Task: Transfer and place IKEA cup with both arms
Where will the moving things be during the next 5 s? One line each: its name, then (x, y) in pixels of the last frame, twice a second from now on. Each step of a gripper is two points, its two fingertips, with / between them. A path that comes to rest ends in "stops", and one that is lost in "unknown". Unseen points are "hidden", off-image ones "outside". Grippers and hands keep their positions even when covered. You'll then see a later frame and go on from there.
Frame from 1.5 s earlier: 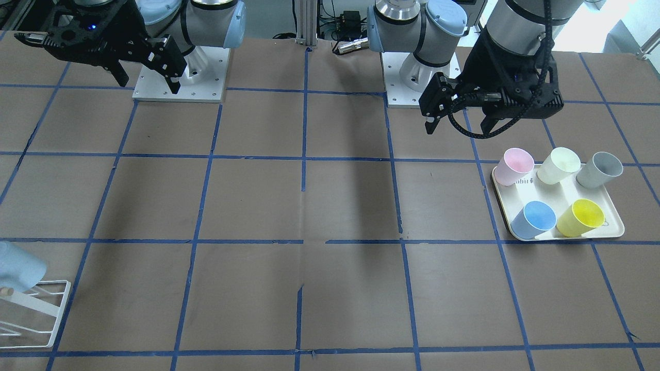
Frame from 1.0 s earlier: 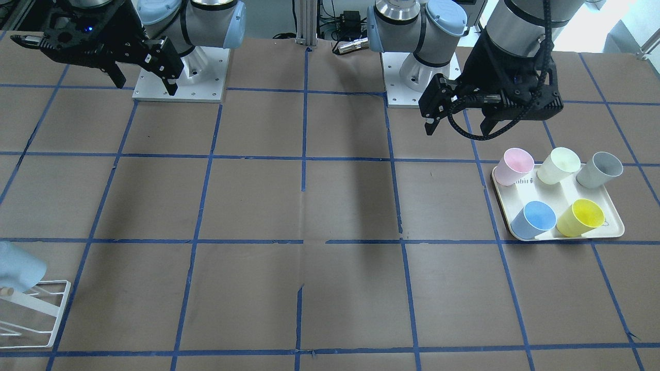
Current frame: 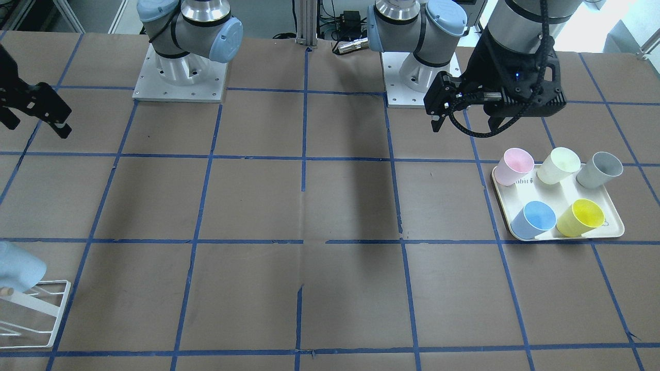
light blue cup: (15, 266) (15, 266) (15, 266) (15, 266) (15, 266) (15, 266) (15, 266) (15, 266) (14, 265) (9, 261) (4, 258)
robot's left gripper: (488, 128)/(437, 129) (483, 125)/(432, 126) (480, 122)/(429, 122) (470, 121)/(420, 119) stops
robot's right gripper: (67, 134)/(20, 126) (24, 167)/outside (10, 204)/outside (16, 227)/outside (23, 238)/outside (24, 249)/outside (28, 251)/outside (31, 252)/outside (31, 252)/outside (24, 254)/outside (7, 248)/outside

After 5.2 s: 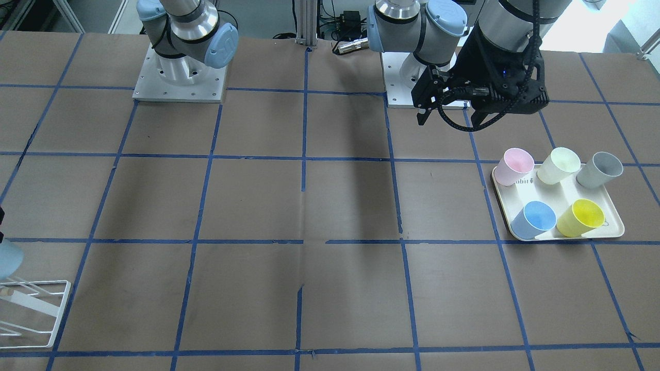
light blue cup: (2, 257) (38, 231) (74, 206) (112, 179) (152, 152) (192, 125) (211, 122) (223, 129) (232, 130) (237, 127) (238, 126)
robot's left gripper: (471, 124)/(422, 122) (464, 123)/(416, 120) (454, 117)/(411, 112) (413, 113)/(377, 99) (349, 103)/(329, 76) (322, 105)/(325, 67) (315, 144)/(315, 117) (292, 163)/(283, 144) (275, 156)/(268, 140) (246, 128)/(240, 113) (249, 131)/(244, 116)
robot's right gripper: (0, 242)/outside outside (36, 180)/outside (152, 151)/(127, 173) (188, 91)/(185, 121) (184, 86)/(194, 113) (193, 104)/(204, 125) (210, 110)/(218, 130) (214, 111)/(222, 130) (224, 108)/(230, 127) (223, 107)/(229, 126)

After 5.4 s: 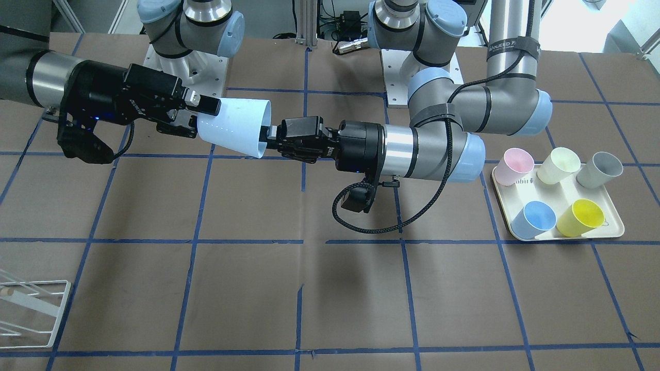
light blue cup: (235, 126) (236, 123) (237, 123) (238, 124) (240, 125) (279, 162) (361, 210) (470, 212) (580, 178) (620, 181) (635, 197)
robot's left gripper: (251, 140)/(249, 131) (249, 140)/(248, 136) (249, 140)/(248, 139) (249, 138)/(248, 136) (252, 136)/(252, 135) (295, 172)/(295, 171) (375, 223)/(374, 223) (489, 213)/(488, 213) (603, 177)/(602, 177) (653, 182)/(651, 182) (654, 200)/(653, 200)
robot's right gripper: (220, 107)/(226, 126) (221, 105)/(227, 124) (221, 104)/(227, 123) (218, 103)/(226, 123) (183, 106)/(200, 131) (122, 112)/(136, 131) (117, 101)/(100, 105) (133, 93)/(94, 84) (156, 108)/(110, 97) (182, 116)/(136, 108) (184, 112)/(138, 104)

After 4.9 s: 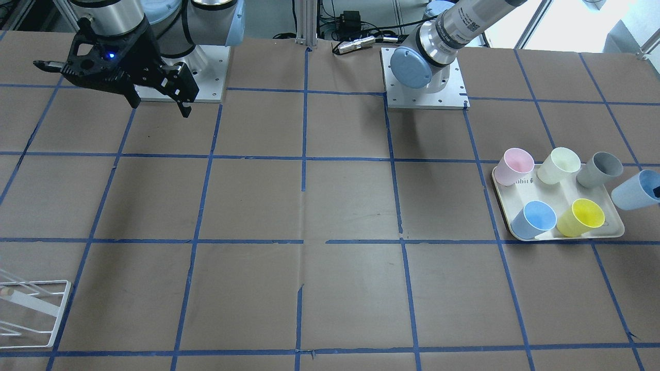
light blue cup: (637, 191) (632, 204) (628, 213) stops
robot's left gripper: (658, 193)/(656, 193) (648, 211)/(647, 211) (644, 217)/(643, 216) (643, 220)/(642, 219) (643, 219)/(642, 219) (644, 220)/(641, 219) (655, 221)/(641, 216) outside/(655, 193) (654, 195)/(619, 189) (542, 170)/(494, 176) (478, 122)/(427, 124)

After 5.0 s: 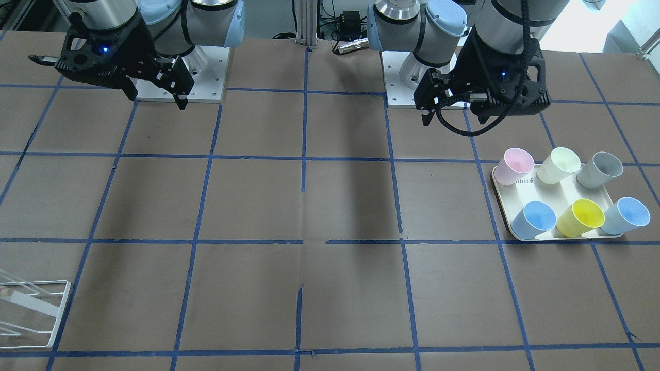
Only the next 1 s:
robot's left gripper: (478, 122)/(427, 124) (490, 124)/(439, 123) (496, 126)/(445, 125)

